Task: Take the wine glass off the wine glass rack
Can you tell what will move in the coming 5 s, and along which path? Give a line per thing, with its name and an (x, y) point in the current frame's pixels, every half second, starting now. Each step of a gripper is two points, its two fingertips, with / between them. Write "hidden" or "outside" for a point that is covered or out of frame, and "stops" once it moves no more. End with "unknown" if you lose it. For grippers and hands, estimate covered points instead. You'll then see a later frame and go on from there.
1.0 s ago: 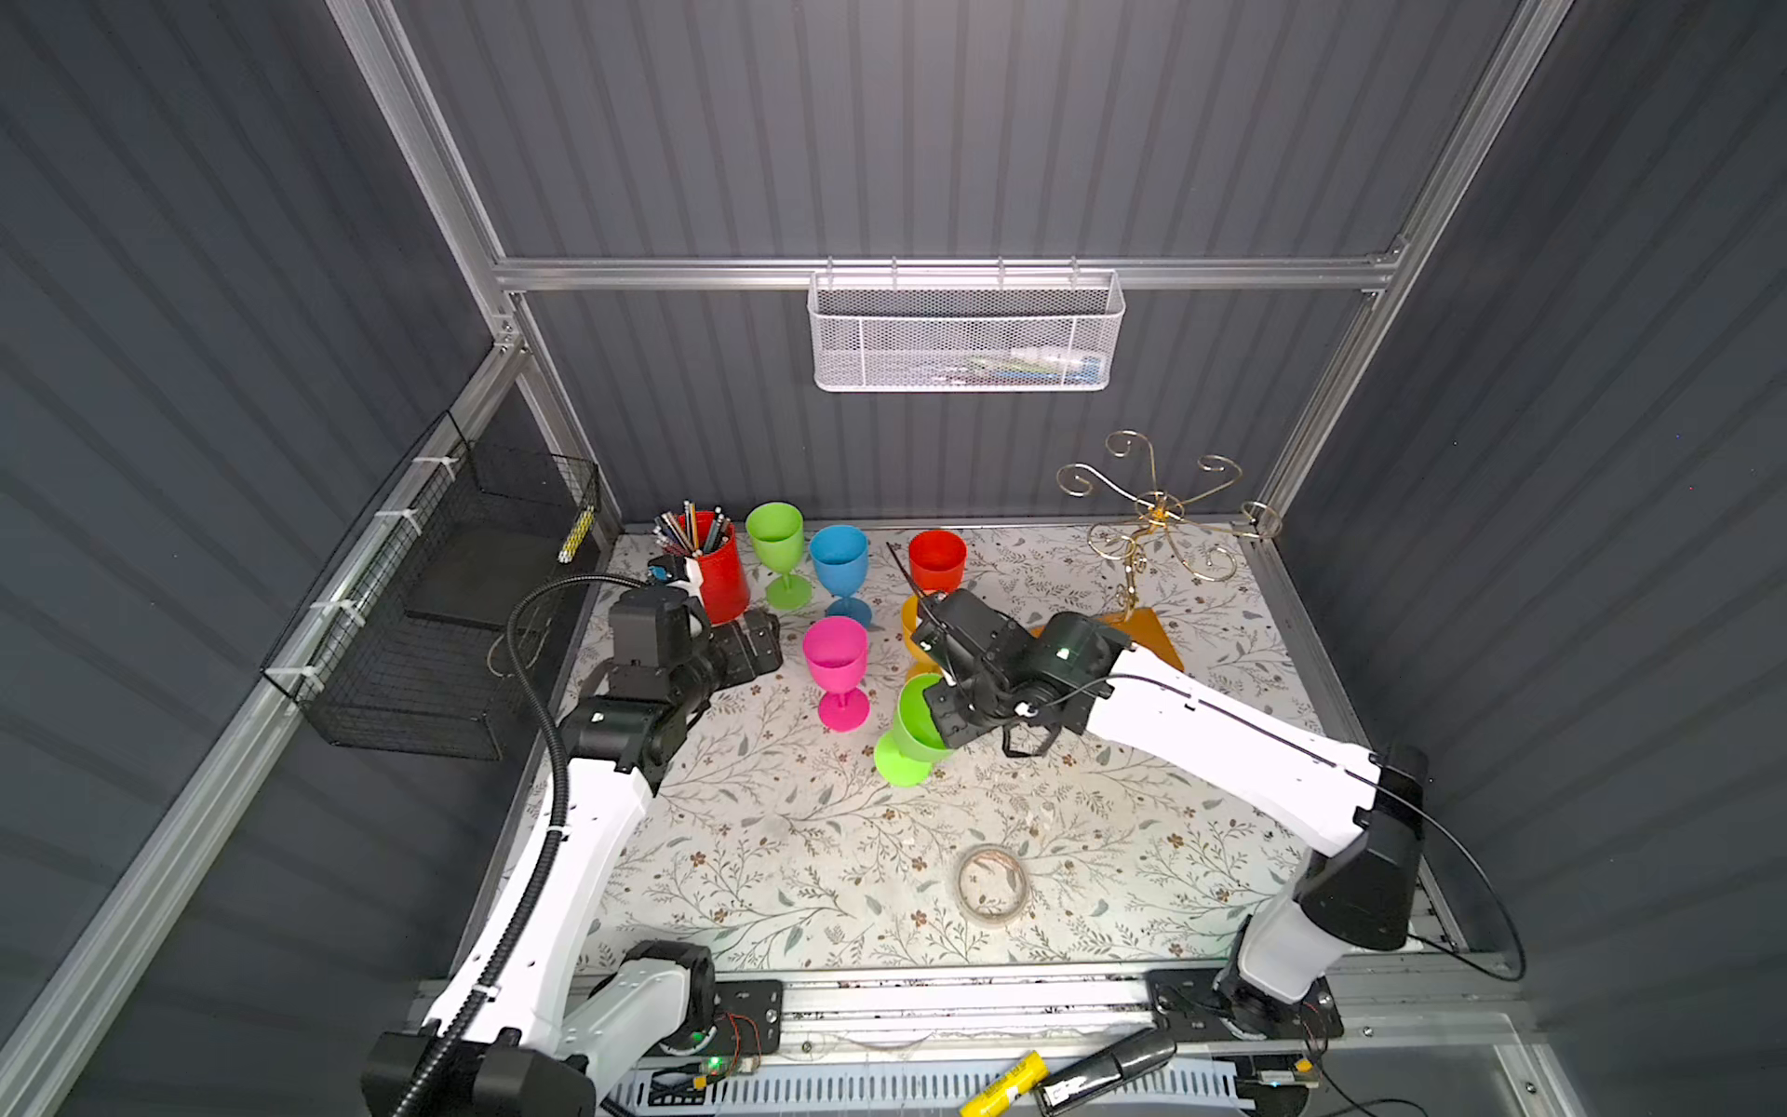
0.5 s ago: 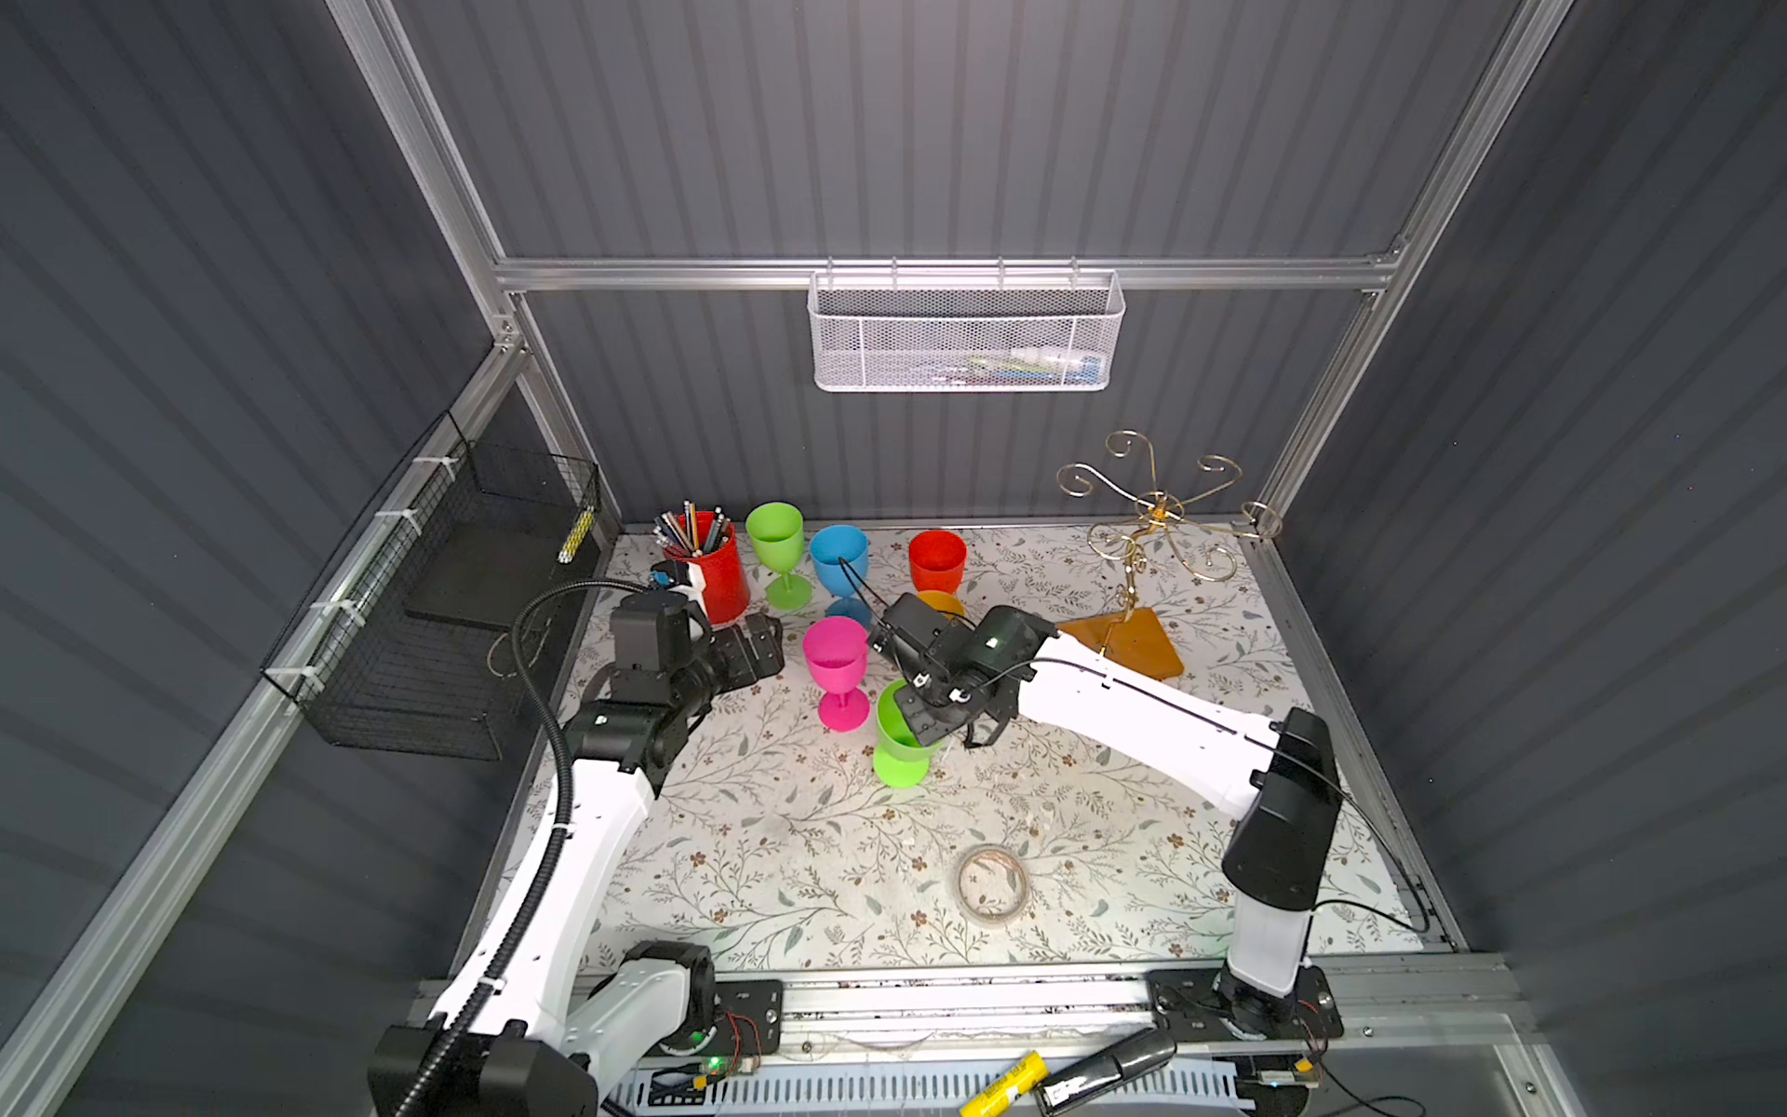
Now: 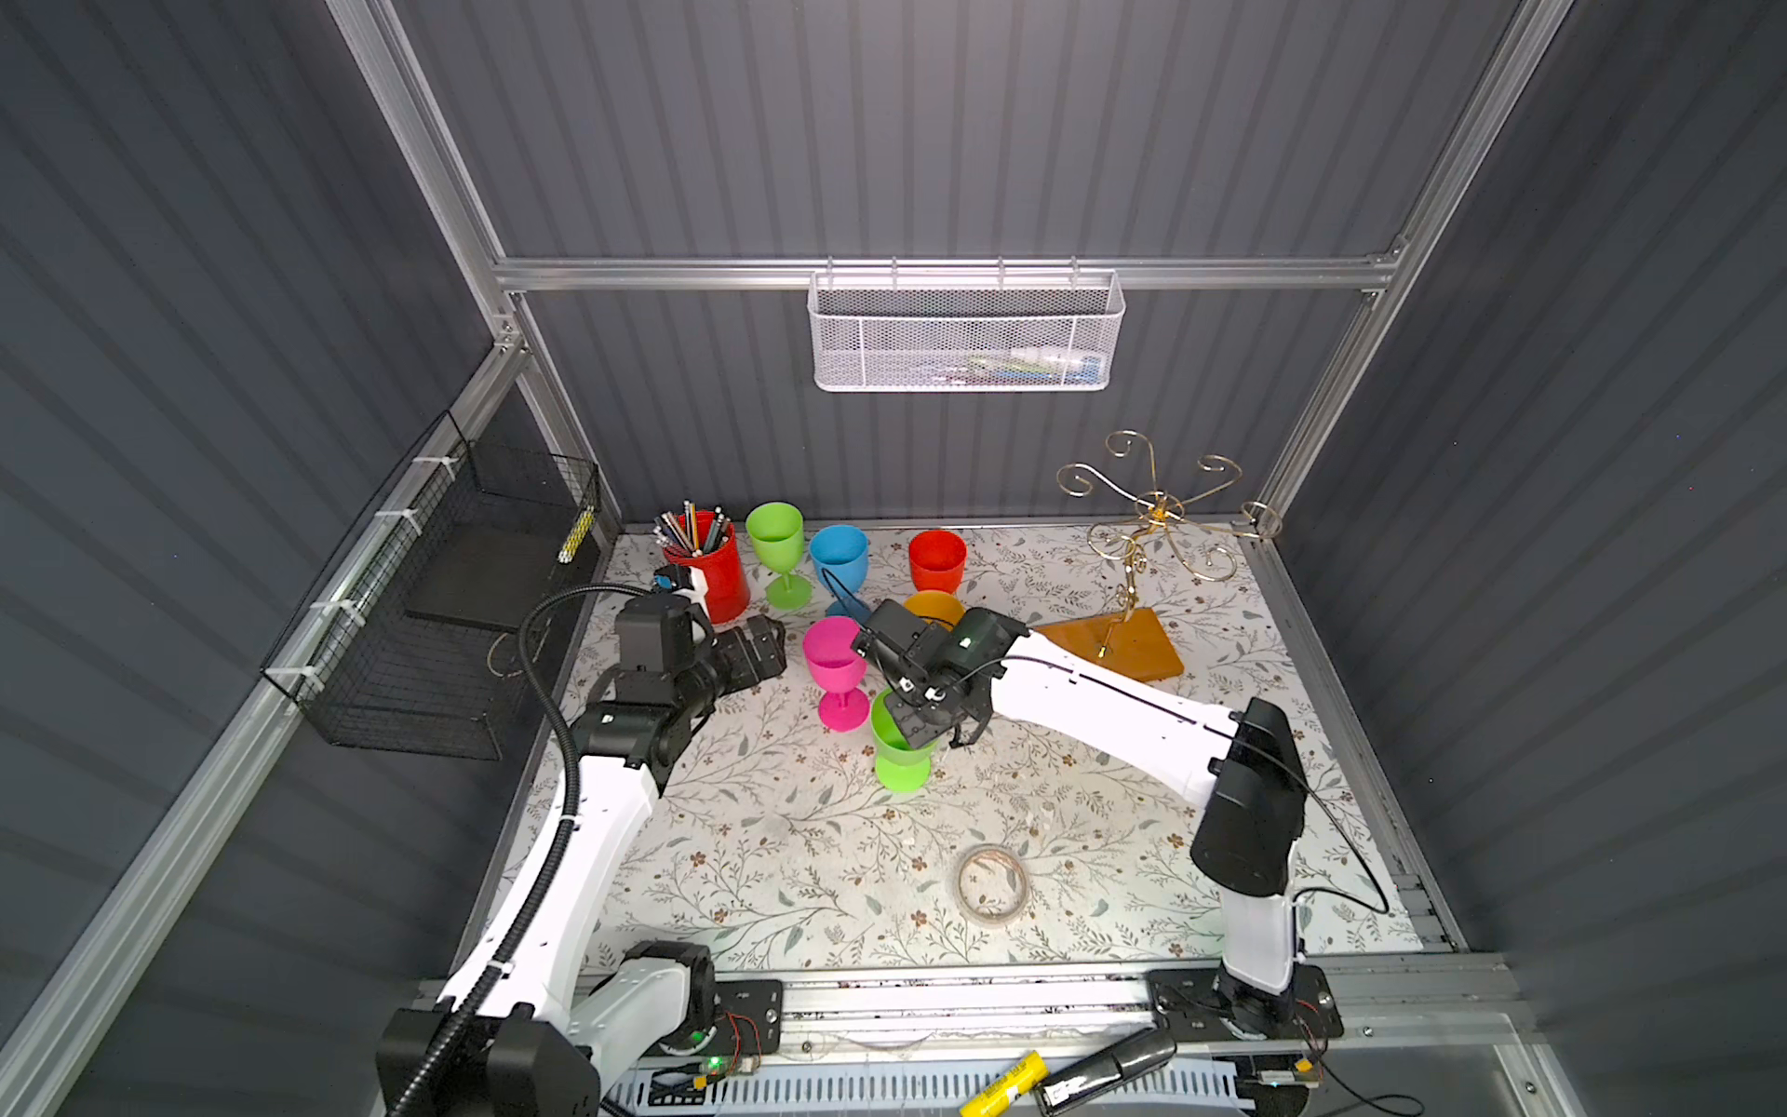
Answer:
robot's left gripper: (714, 650)/(780, 628) (713, 650)/(780, 627) (711, 649)/(777, 626) (709, 646)/(775, 624) (705, 647)/(772, 625) (673, 645)/(745, 619) (663, 640)/(734, 611) (666, 678)/(736, 651) (677, 698)/(744, 674) (683, 684)/(750, 670) (689, 680)/(757, 674)
robot's right gripper: (925, 712)/(927, 711) (918, 716)/(929, 709) (910, 717)/(936, 701) (917, 696)/(968, 668) (954, 694)/(1024, 653) (1030, 709)/(1101, 684) (1110, 703)/(1186, 699) (1149, 689)/(1226, 696) (1187, 684)/(1263, 703) stops

